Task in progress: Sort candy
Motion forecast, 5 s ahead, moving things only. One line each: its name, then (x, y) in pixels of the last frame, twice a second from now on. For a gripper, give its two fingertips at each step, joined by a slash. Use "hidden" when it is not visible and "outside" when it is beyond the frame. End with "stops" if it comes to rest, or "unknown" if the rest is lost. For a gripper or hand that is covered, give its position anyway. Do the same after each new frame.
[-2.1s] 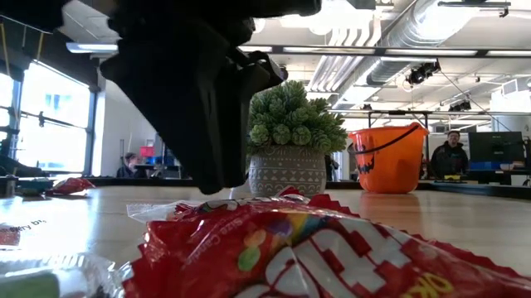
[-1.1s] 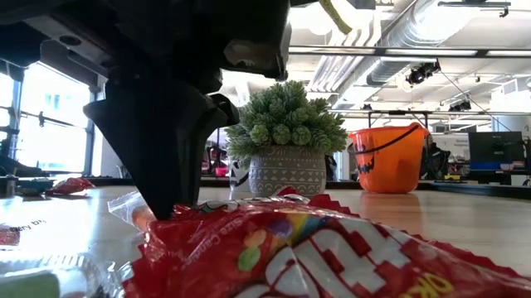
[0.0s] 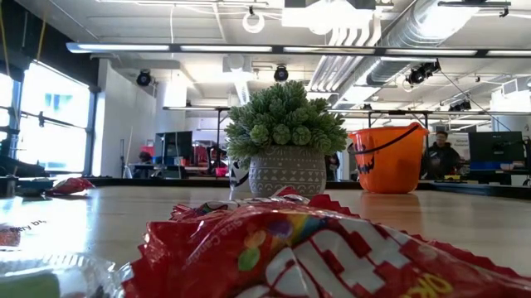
red candy in clear wrapper: (12, 234) (12, 234) (12, 234) (12, 234) (12, 234) (12, 234) (18, 234) (51, 233) (83, 232) (181, 53) hidden
red candy packet: (253, 214) (253, 214) (253, 214) (253, 214) (253, 214) (253, 214) (253, 214) (253, 214) (253, 214) (284, 215) (292, 215)
robot's left gripper: outside outside outside outside (54, 129)/(78, 111) outside outside outside (34, 265)/(36, 265) (186, 63)/(186, 63) outside

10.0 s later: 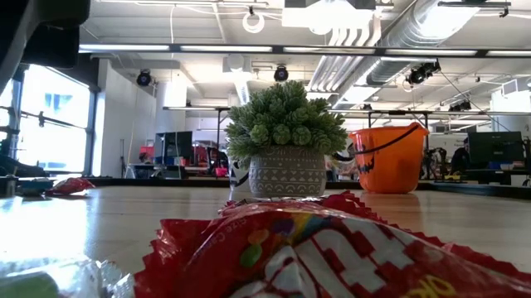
green candy in clear wrapper: (56, 281) (56, 281) (56, 281) (53, 279) (49, 276) (52, 198) (55, 28) hidden hidden hidden hidden
red Skittles packet: (315, 258) (315, 258) (315, 258) (317, 258) (319, 258) (328, 257) (340, 260) stops

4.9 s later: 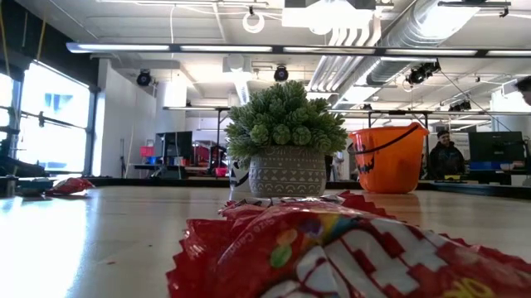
red candy packet: (292, 215) (292, 215) (292, 215) (292, 215) (292, 215) (266, 217) (261, 217) (271, 220) (294, 186) (319, 144) hidden
robot's right gripper: outside outside outside outside/(384, 17) (361, 149)/(370, 169) (300, 153)/(323, 185) (317, 96)/(292, 152) (280, 179)/(256, 191) (251, 236)/(248, 236) (286, 219)/(285, 220) (312, 13)/(312, 13)

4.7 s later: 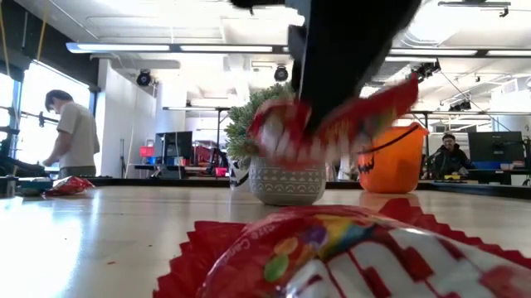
red candy packet: (329, 127) hidden hidden hidden (347, 64) (371, 95) hidden hidden hidden hidden hidden
robot's left gripper: outside outside outside outside outside outside (172, 2)/(174, 2) (190, 5)/(192, 4) (190, 11)/(192, 8) outside outside
robot's right gripper: (307, 127)/(307, 127) outside outside (320, 33)/(320, 33) (348, 66)/(349, 66) (366, 98)/(367, 98) (378, 93)/(386, 95) (388, 61)/(386, 69) outside/(454, 1) outside outside/(480, 88)

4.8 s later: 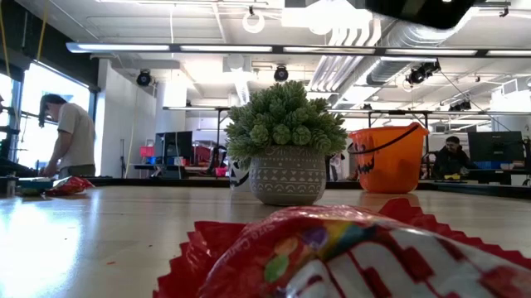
red Skittles packet: (339, 262) (331, 266) (323, 270) (248, 270) (204, 249) (246, 215) (285, 156) (325, 96) (357, 67) (379, 86) (384, 99)
robot's right gripper: outside outside/(401, 62) outside/(418, 155) outside outside (253, 189)/(253, 189) (248, 42)/(249, 42) (297, 31)/(298, 31) (360, 68)/(360, 68) (381, 88)/(381, 88) (387, 100)/(387, 100)

